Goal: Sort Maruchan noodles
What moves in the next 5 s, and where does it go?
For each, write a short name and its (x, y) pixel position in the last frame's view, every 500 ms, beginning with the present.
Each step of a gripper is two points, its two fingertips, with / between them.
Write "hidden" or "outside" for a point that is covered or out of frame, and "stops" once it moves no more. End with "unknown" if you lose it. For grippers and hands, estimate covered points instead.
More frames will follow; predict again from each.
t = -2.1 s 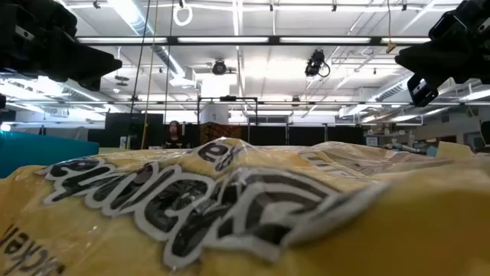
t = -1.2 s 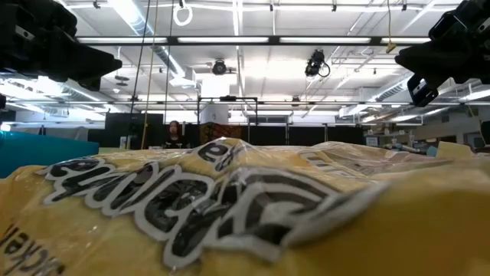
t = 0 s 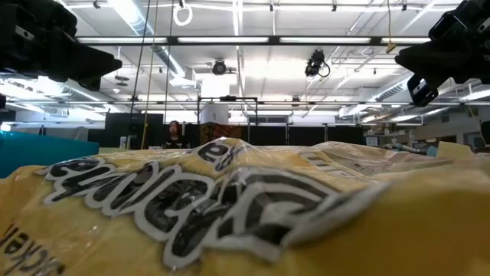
robot's left gripper: (122, 64)/(116, 60) (122, 64)/(116, 60) (122, 64)/(116, 60) (122, 64)/(116, 60) (122, 64)/(116, 60) (123, 48)/(117, 42) (129, 51)/(125, 44) (175, 60)/(172, 54) (225, 100)/(227, 98) (216, 141)/(222, 146) (210, 155)/(217, 163)

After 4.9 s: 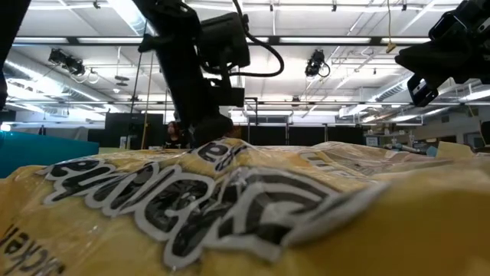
teal bin: (43, 163) (43, 163) (43, 163) (43, 163) (43, 163) (43, 163) (41, 156) (51, 160) (53, 158) (52, 158) (49, 158)
light blue snack bag: hidden hidden hidden (171, 136) (52, 79) (23, 63) (3, 103) (5, 92) (26, 79) (38, 87) (20, 92)
robot's left gripper: (211, 159)/(218, 166) (204, 157)/(212, 165) (202, 168)/(206, 175) (181, 131)/(181, 131) (32, 47)/(31, 47) (11, 34)/(11, 34) outside outside (17, 44)/(16, 43) (1, 75)/(0, 74) outside

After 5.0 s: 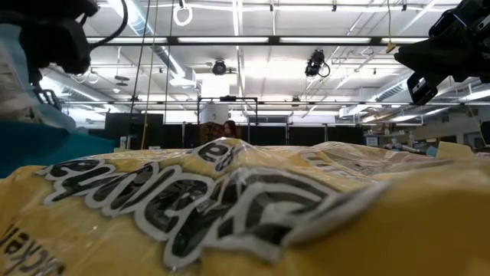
light blue snack bag: (20, 92) (26, 95) (34, 95) (35, 98) (25, 113) (19, 116) stops
robot's left gripper: outside outside (36, 71)/(17, 42) (64, 117)/(48, 102) (56, 154)/(37, 143) (58, 155)/(42, 140) (122, 75)/(100, 45) (204, 87)/(191, 66) (322, 76)/(336, 56) (380, 87)/(436, 74) (276, 159)/(299, 178)
robot's right gripper: (398, 52)/(395, 57) (398, 52)/(395, 57) (398, 52)/(395, 57) (398, 52)/(395, 57) (398, 52)/(395, 57) (393, 53)/(390, 57) (391, 18)/(388, 23) (371, 24)/(370, 28) (352, 40)/(349, 42) (380, 67)/(377, 67) (394, 78)/(391, 78)

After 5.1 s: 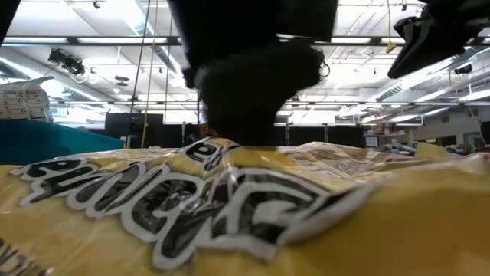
light blue snack bag: (20, 114) (20, 114) (20, 114) (20, 114) (20, 114) (20, 114) (20, 114) (22, 114) (19, 113) (11, 112) (9, 109)
light blue snack bag: hidden hidden hidden hidden hidden hidden (57, 65) (53, 82) (46, 86) (32, 99) (33, 116)
robot's left gripper: (249, 151)/(264, 172) (245, 146)/(266, 164) (229, 159)/(247, 182) (234, 179)/(238, 183) (197, 51)/(196, 50) outside (53, 64)/(53, 63) (43, 72)/(42, 71) (28, 85)/(26, 84) (8, 93)/(7, 91) (23, 123)/(20, 119)
robot's right gripper: (394, 77)/(391, 77) (393, 75)/(390, 75) (397, 76)/(394, 76) (407, 78)/(403, 79) (401, 70)/(397, 71) (418, 57)/(412, 60) (405, 56)/(400, 59) (370, 13)/(366, 18) (338, 38)/(334, 43) (317, 38)/(314, 45) (316, 31)/(313, 39)

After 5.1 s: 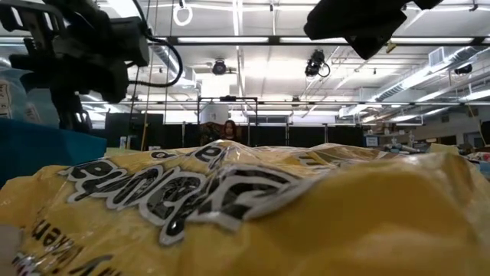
yellow Maruchan noodle packet: (243, 215) (243, 215) (243, 215) (243, 215) (243, 215) (245, 215) (246, 214) (247, 213) (248, 213) (254, 213) (261, 212)
light blue snack bag: (476, 169) (476, 169) (476, 169) (476, 169) (476, 169) (447, 162) (418, 156) (398, 152) (392, 152) (366, 147) (304, 135)
robot's left gripper: (30, 125)/(26, 118) (63, 100)/(53, 80) (139, 46)/(131, 30) (171, 19)/(160, 5) (176, 3)/outside (202, 36)/(182, 19) (241, 64)/(205, 41) (269, 93)/(241, 110) (304, 135)/(290, 161) (330, 164)/(320, 188) (322, 171)/(322, 173)
robot's right gripper: (314, 29)/(311, 37) (341, 43)/(335, 50) (453, 125)/(449, 125) outside (484, 170)/(483, 169) outside outside (388, 165)/(387, 166) (415, 178)/(415, 178) outside outside

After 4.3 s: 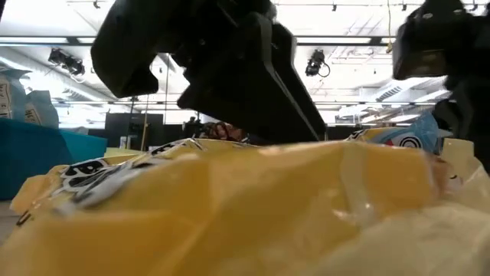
yellow Maruchan noodle packet: (251, 213) (258, 212) (265, 212) stops
teal bin: (47, 159) (47, 159) (47, 159) (47, 159) (47, 159) (48, 159) (52, 159) (55, 159) stops
light blue snack bag: (390, 152) (328, 140) (266, 127) (101, 74) (63, 95) (43, 92) (54, 100) (64, 109) (67, 115) stops
robot's left gripper: (321, 134)/(315, 153) (330, 169)/(327, 185) (263, 109)/(263, 109) (96, 48)/(96, 48) (54, 91)/(53, 90) (37, 73)/(36, 72) (40, 109)/(40, 108) (71, 130)/(70, 128) (80, 96)/(77, 87) (16, 87)/(13, 81) (22, 112)/(20, 109)
robot's right gripper: (464, 189)/(463, 189) outside outside outside outside (488, 176)/(486, 177) outside outside/(488, 176) outside (463, 148)/(462, 149) (394, 128)/(393, 129)

